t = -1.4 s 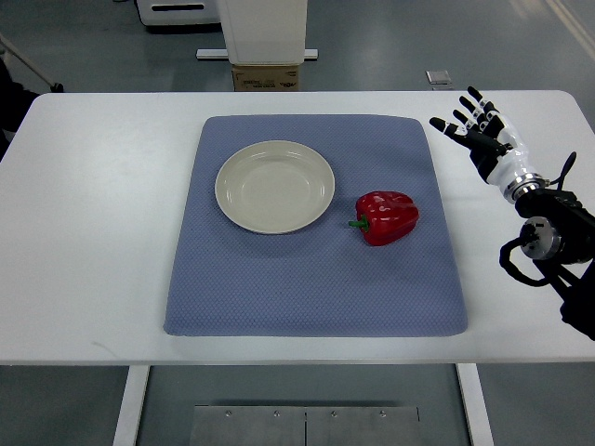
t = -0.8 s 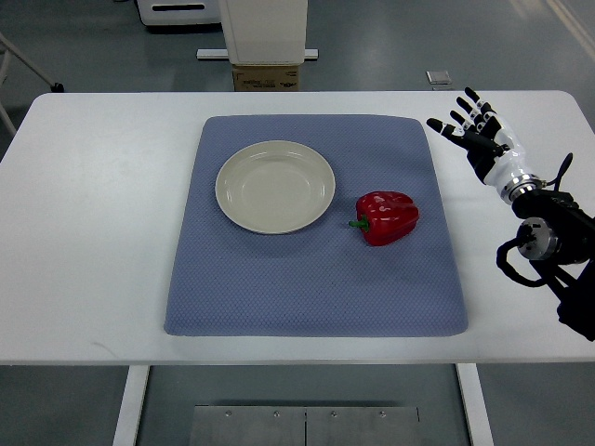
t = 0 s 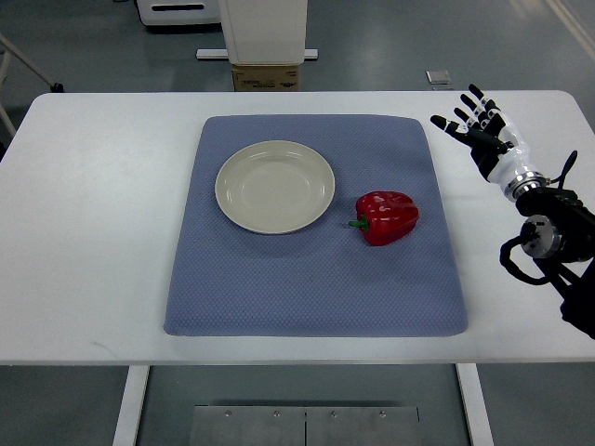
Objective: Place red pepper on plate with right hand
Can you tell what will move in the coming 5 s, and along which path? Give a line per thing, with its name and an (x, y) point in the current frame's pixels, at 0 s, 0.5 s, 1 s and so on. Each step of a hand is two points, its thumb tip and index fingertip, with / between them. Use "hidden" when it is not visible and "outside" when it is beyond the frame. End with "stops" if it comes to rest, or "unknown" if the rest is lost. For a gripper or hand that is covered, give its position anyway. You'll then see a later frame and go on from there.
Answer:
black and white robot hand: (432, 119)/(470, 86) (434, 120)/(472, 88) (436, 122)/(474, 90) (436, 123)/(474, 92) (431, 126)/(467, 92) (426, 129)/(461, 92) (423, 131)/(456, 92) (424, 133)/(456, 93) (413, 143)/(437, 87) (399, 164)/(408, 90) (381, 195)/(368, 114)

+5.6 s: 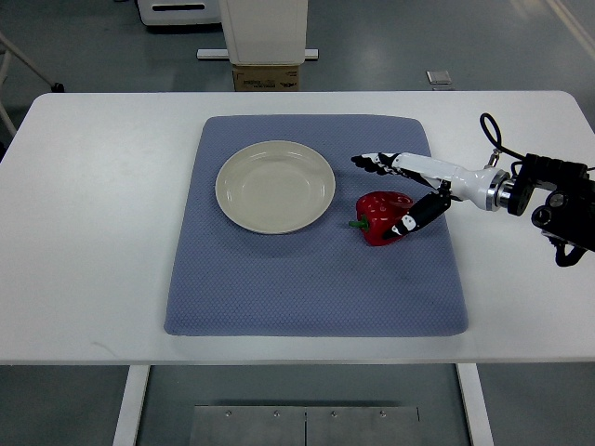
red bell pepper: (386, 217) (386, 217) (386, 217) (385, 217) (373, 209) (347, 193) (323, 180) (302, 178) (283, 177) (293, 183) (301, 177)
black and white robot hand: (384, 236)/(352, 159) (388, 243)/(357, 168) (390, 245)/(360, 174) (384, 240)/(356, 185) (371, 231)/(345, 184) (342, 214)/(320, 167) (315, 200)/(297, 154) (292, 197)/(278, 152) (271, 194)/(260, 150) (279, 198)/(273, 155) (283, 194)/(280, 137)

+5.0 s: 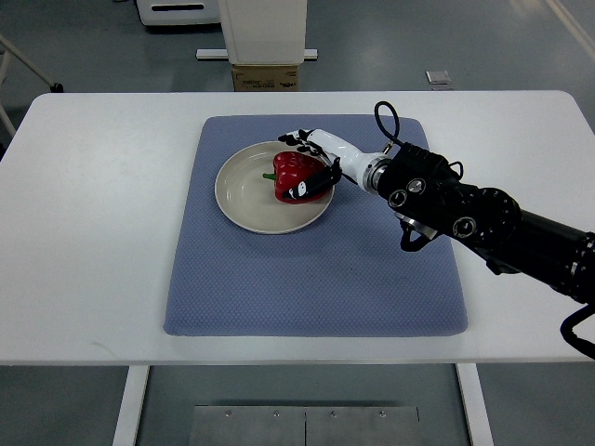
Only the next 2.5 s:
black and white robot hand: (284, 195)/(280, 138) (275, 166)/(282, 93) (334, 148)/(355, 85) (409, 133)/(444, 85) (413, 127)/(450, 91) (416, 123)/(457, 91)

